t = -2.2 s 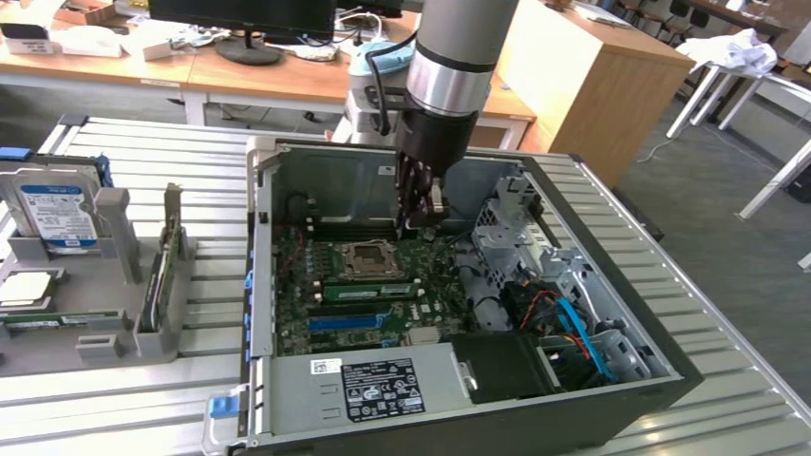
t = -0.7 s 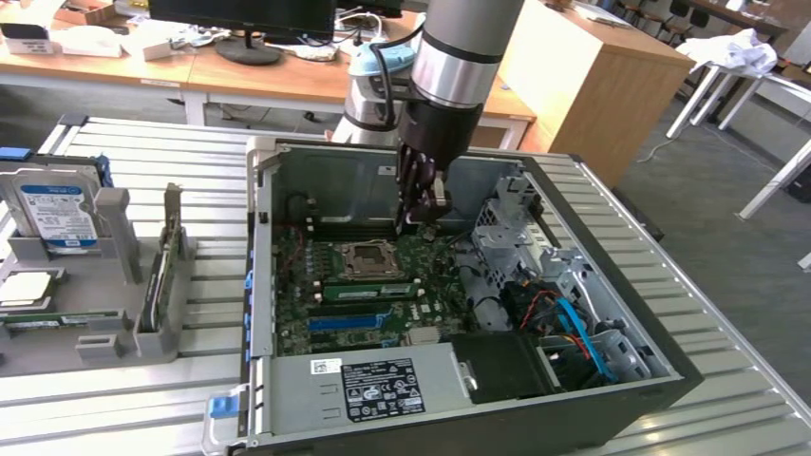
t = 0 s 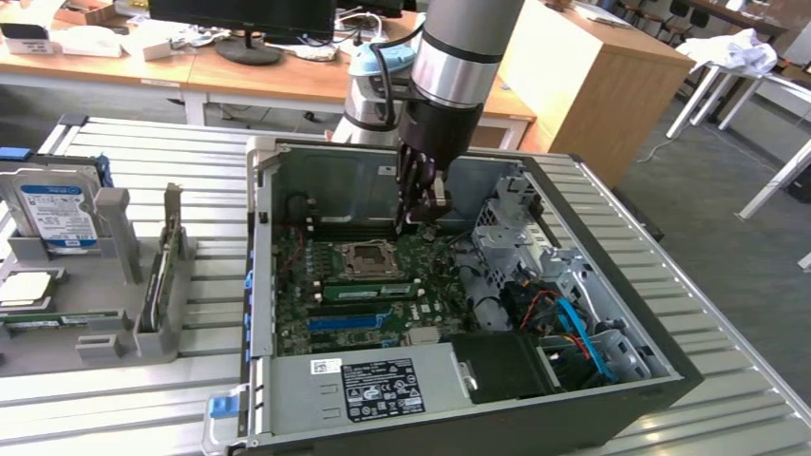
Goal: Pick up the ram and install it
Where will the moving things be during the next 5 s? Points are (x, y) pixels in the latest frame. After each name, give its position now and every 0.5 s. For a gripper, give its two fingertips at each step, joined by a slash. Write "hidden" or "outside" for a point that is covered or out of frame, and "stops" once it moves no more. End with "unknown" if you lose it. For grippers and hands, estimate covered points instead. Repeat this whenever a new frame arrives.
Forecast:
gripper: (403, 224)/(406, 233) (403, 224)/(406, 233) (404, 228)/(404, 229) (404, 228)/(404, 229) (404, 228)/(404, 229) (409, 229)/(409, 229) (418, 231)/(418, 231) (426, 232)/(427, 233) stops

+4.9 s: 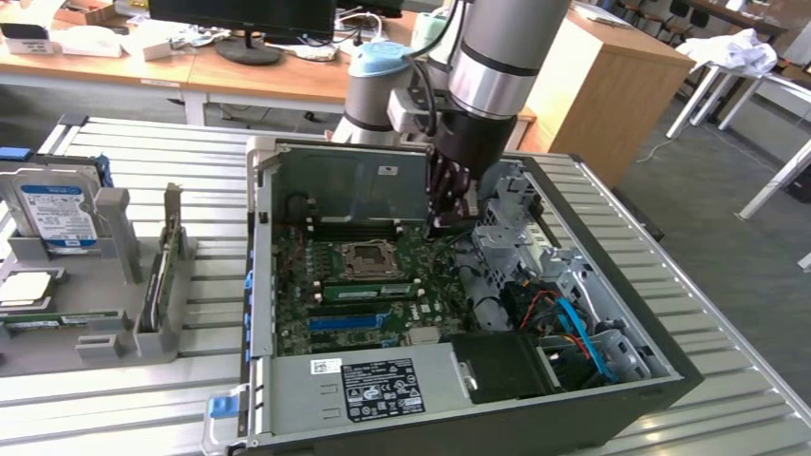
gripper: (432, 236)/(432, 236) (431, 238)/(431, 238) (430, 242)/(430, 242) (428, 247)/(428, 247) (427, 251)/(427, 251) (425, 255)/(425, 256) (424, 260)/(424, 260) stops

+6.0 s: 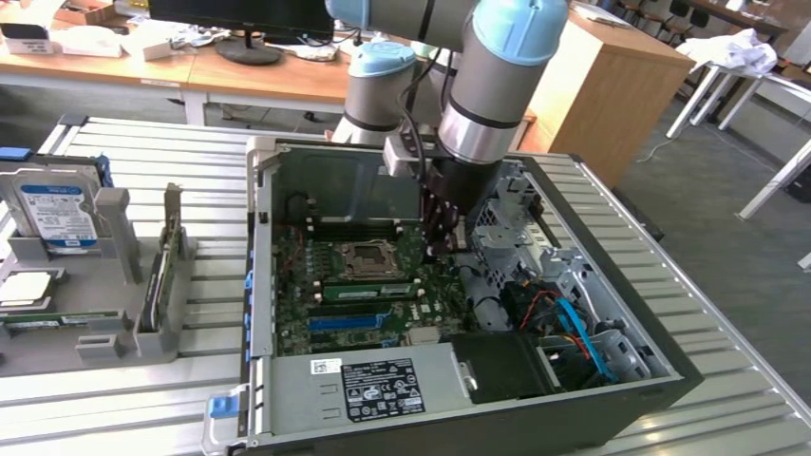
gripper: (426, 262)/(426, 262) (425, 263)/(426, 264) (424, 266)/(425, 266) (424, 269)/(424, 269) (423, 271)/(423, 271) (422, 273)/(422, 273) (421, 275)/(421, 276) stops

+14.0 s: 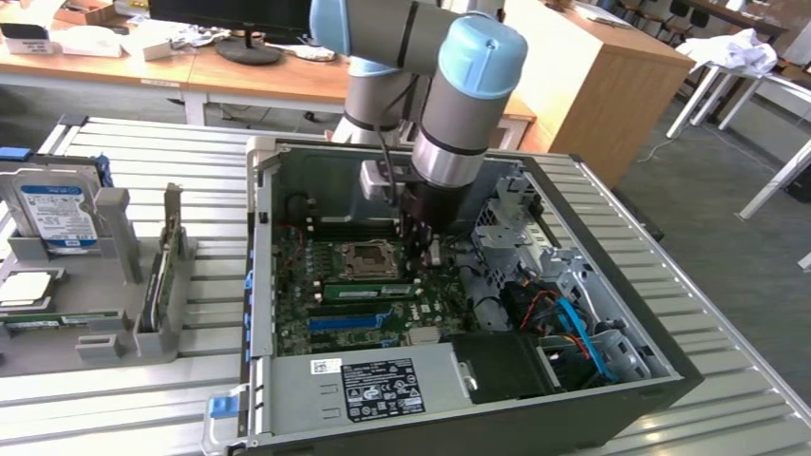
gripper: (404, 276)/(404, 276) (390, 275)/(390, 275) (377, 275)/(377, 275) (363, 275)/(363, 276) (361, 275)/(361, 276) stops

